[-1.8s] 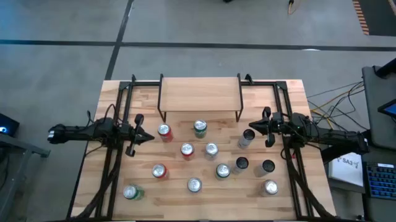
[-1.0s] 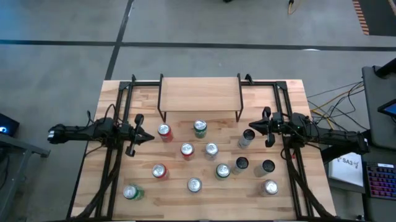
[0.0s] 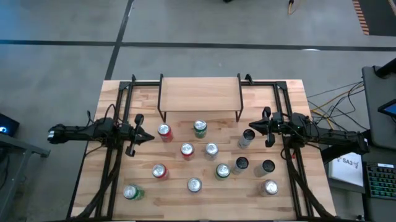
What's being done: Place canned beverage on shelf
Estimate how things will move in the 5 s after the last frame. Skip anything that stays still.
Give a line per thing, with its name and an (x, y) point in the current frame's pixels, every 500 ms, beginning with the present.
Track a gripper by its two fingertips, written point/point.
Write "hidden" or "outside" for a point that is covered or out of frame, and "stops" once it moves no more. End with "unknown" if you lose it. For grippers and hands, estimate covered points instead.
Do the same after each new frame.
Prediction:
robot's left gripper: (154, 138)/(154, 138) (145, 131)/(145, 131) (133, 124)/(133, 124) (141, 114)/(141, 114) (146, 123)/(146, 123) (158, 119)/(158, 119) (169, 120)/(169, 120) (170, 115)/(170, 115) stops
robot's right gripper: (246, 126)/(246, 126) (246, 126)/(246, 126) (249, 124)/(249, 124) (246, 122)/(245, 122) (246, 121)/(246, 121) (246, 122)/(246, 122) (246, 122)/(246, 122) (244, 122)/(244, 122) (238, 119)/(238, 119) (244, 118)/(244, 118) (244, 123)/(244, 123)

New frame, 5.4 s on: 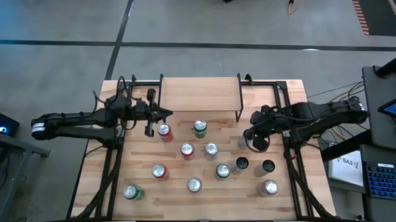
robot's right gripper: (248, 132)/(249, 132) (251, 134)/(251, 133) (251, 134)/(251, 133) (248, 135)/(251, 127) (247, 140)/(251, 127) (246, 141)/(250, 129) stops

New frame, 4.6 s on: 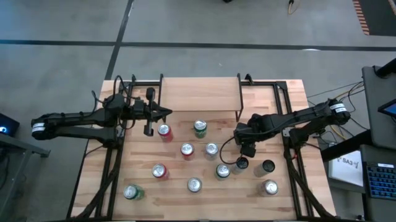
slim silver can with black top: (245, 138) (244, 136) (239, 133) (234, 131) (221, 122) (214, 106) (214, 97) stops
robot's left gripper: (172, 111)/(172, 111) (172, 111)/(172, 111) (172, 111)/(172, 111) (172, 111)/(172, 111) (172, 110)/(172, 110) (171, 110)/(171, 110) (171, 110)/(171, 110) (171, 110)/(171, 110) (171, 110)/(171, 110) (176, 110)/(176, 111) (180, 107)/(180, 113)
robot's right gripper: (245, 143)/(248, 134) (244, 141)/(247, 131) (246, 135)/(250, 125) (239, 133)/(242, 123) (223, 128)/(224, 116) (213, 104)/(216, 93) (215, 99)/(218, 89) (216, 97)/(219, 87) (216, 96)/(219, 86) (218, 100)/(220, 89) (218, 102)/(221, 91)

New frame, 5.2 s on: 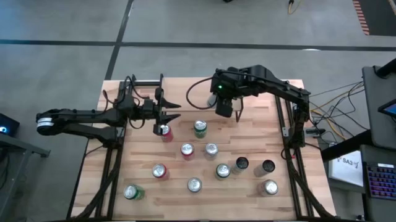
slim silver can with black top: (217, 97) (212, 90) (212, 91) (216, 96) (216, 99) (216, 99) (215, 100) (214, 100) (213, 101) (211, 98) (209, 96)
robot's left gripper: (181, 106)/(181, 114) (181, 107)/(181, 115) (182, 108)/(181, 115) (180, 107)/(180, 114) (188, 104)/(188, 114) (210, 96)/(211, 111) (214, 95)/(216, 109) (217, 98)/(217, 111) (217, 99)/(217, 109) (215, 96)/(216, 105) (211, 89)/(213, 98)
robot's right gripper: (218, 100)/(221, 89) (211, 91)/(216, 82) (217, 95)/(223, 85) (218, 98)/(223, 89) (218, 100)/(222, 90) (219, 99)/(222, 89) (218, 105)/(220, 95) (217, 106)/(218, 95) (215, 106)/(217, 94) (210, 103)/(212, 89) (212, 100)/(214, 86)

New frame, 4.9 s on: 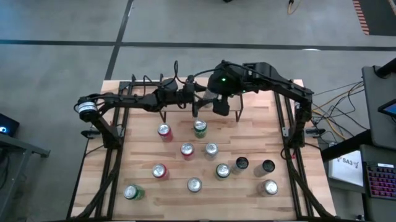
slim silver can with black top: (210, 96) (208, 94) (207, 94) (207, 94) (207, 93) (207, 92) (208, 91) (213, 86) (223, 78) stops
robot's left gripper: (212, 89)/(213, 99) (208, 88)/(210, 98) (207, 89)/(209, 99) (207, 89)/(209, 98) (207, 88)/(209, 97) (207, 87)/(209, 97) (206, 86)/(209, 97) (200, 80)/(203, 91) (187, 79)/(191, 91) (178, 77)/(182, 89) (179, 77)/(183, 89)
robot's right gripper: (210, 100)/(213, 87) (214, 97)/(217, 82) (207, 96)/(210, 83) (212, 93)/(217, 79) (210, 95)/(216, 83) (201, 91)/(207, 80) (202, 89)/(207, 80) (210, 80)/(217, 74) (219, 72)/(228, 68) (216, 73)/(225, 69) (216, 75)/(225, 70)

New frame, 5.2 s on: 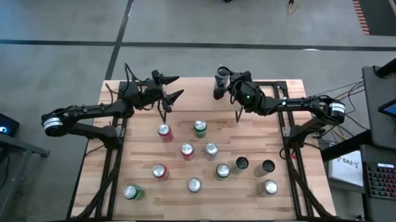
robot's left gripper: (179, 77)/(183, 89) (179, 77)/(184, 89) (179, 77)/(184, 89) (175, 85)/(176, 98) (173, 100)/(171, 114) (172, 114)/(170, 127) stops
robot's right gripper: (215, 75)/(226, 70) (216, 75)/(227, 68) (221, 78)/(231, 72) (223, 95)/(232, 86) (223, 106)/(230, 95) (228, 102)/(229, 100) (230, 90)/(230, 90) (229, 86)/(229, 86) (225, 88)/(225, 88) (225, 87)/(225, 87) (226, 80)/(226, 80)

